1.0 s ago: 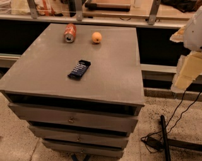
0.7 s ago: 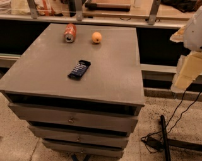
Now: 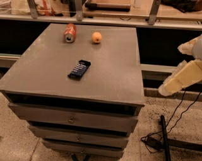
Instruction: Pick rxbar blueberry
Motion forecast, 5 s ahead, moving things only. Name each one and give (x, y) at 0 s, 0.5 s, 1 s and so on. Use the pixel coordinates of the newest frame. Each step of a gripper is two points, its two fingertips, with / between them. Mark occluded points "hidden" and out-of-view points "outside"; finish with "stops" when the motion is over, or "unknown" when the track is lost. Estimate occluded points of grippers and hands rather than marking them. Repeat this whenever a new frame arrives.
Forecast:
robot gripper: (161, 92)/(179, 48) (147, 88)/(171, 48) (132, 84)/(163, 48) (122, 82)/(157, 49) (120, 82)/(155, 49) (110, 85)/(141, 50) (101, 86)/(129, 50) (94, 84)/(119, 50) (87, 83)/(110, 51) (82, 83)/(104, 51) (76, 82)/(98, 51)

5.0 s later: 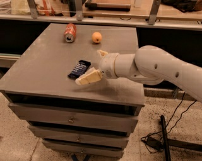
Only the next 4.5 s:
dark blue rxbar blueberry: (80, 69) (80, 69) (80, 69) (80, 69) (79, 69) (78, 67) (79, 62) (80, 55) (82, 45) (83, 45)
robot gripper: (76, 82)/(98, 51) (72, 82)/(94, 52) (69, 83)/(90, 54) (68, 82)/(89, 55) (68, 80)/(85, 58) (68, 76)/(82, 58) (70, 68)/(82, 54) (72, 60)/(83, 48) (74, 49)/(86, 38) (75, 50)/(86, 38)

